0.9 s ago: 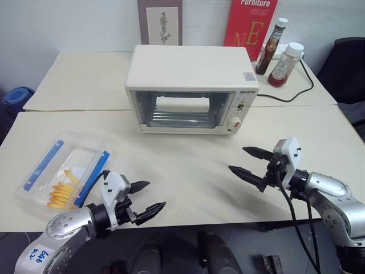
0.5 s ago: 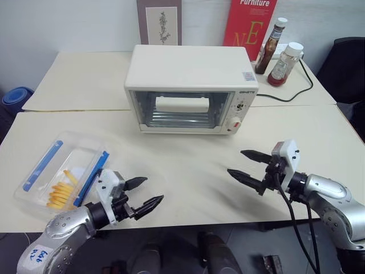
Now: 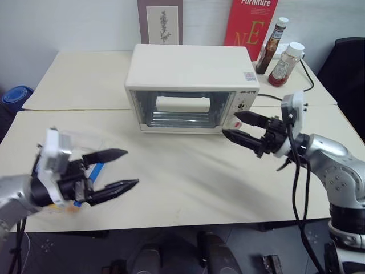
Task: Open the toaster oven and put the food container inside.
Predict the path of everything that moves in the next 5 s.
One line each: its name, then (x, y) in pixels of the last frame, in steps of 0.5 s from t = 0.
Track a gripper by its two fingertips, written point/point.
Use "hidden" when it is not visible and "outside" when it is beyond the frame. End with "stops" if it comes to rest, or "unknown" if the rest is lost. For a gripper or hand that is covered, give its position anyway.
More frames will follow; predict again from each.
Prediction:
glass toaster oven door with white handle: (180, 111) (177, 111) (177, 122) (176, 126) (182, 141) (179, 154) stops
left gripper: (128, 152)/(139, 181) (105, 111)/(117, 142) (128, 80)/(141, 105) (146, 107)/(147, 109) (159, 131)/(160, 133) (143, 158)/(145, 163) (92, 153)/(103, 175) (14, 201)/(0, 229) (26, 199)/(9, 240) (55, 198)/(46, 217) (46, 188)/(44, 195)
right gripper: (233, 114)/(222, 131) (206, 109)/(194, 126) (196, 129)/(191, 154) (193, 134)/(188, 159) (228, 155)/(218, 178) (238, 139)/(233, 169) (208, 130)/(210, 159) (196, 130)/(203, 159) (197, 130)/(202, 158) (200, 132)/(203, 160) (204, 134)/(207, 164)

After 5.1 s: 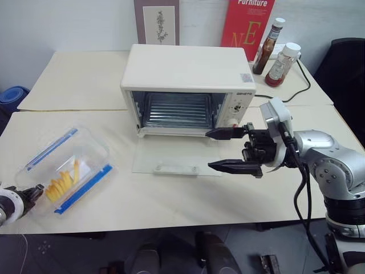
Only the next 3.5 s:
clear container of fries with blue clips: (65, 171) (104, 155) (173, 143) (174, 140) (176, 140) (178, 128) (180, 114) (179, 106)
left gripper: (44, 186)/(43, 191) (80, 155)/(78, 157) (144, 136)/(143, 138) (149, 132)/(148, 135) (117, 140)/(117, 142) (133, 149)/(135, 153) (137, 132)/(141, 137) (128, 127)/(136, 140)
right gripper: (205, 134)/(208, 164) (222, 135)/(222, 164) (240, 137)/(232, 166) (250, 142)/(238, 166) (226, 162)/(224, 171) (222, 161)/(221, 165) (224, 150)/(223, 153) (228, 171)/(228, 174)

